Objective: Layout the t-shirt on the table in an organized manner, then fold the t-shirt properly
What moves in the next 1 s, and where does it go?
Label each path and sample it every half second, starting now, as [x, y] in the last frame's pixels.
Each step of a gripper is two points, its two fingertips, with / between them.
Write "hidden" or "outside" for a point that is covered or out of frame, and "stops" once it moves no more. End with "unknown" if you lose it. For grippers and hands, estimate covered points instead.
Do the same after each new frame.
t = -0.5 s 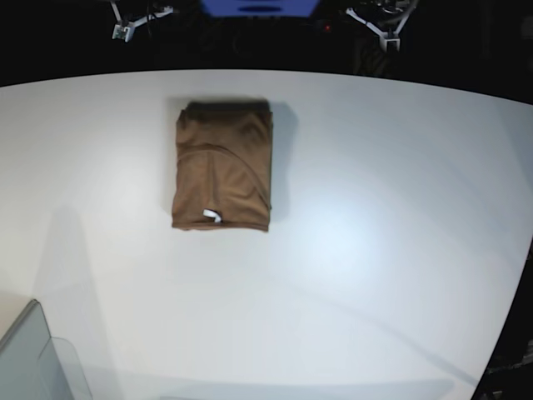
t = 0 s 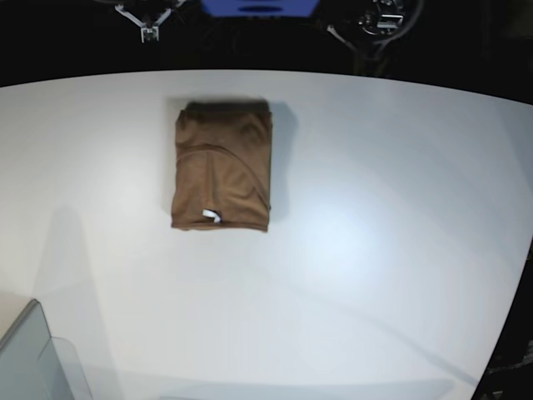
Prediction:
robot's left gripper: [345, 45]/[345, 45] [329, 50]/[329, 50] [332, 44]/[332, 44]
robot's right gripper: [155, 25]/[154, 25] [185, 28]/[184, 28] [187, 26]/[186, 26]

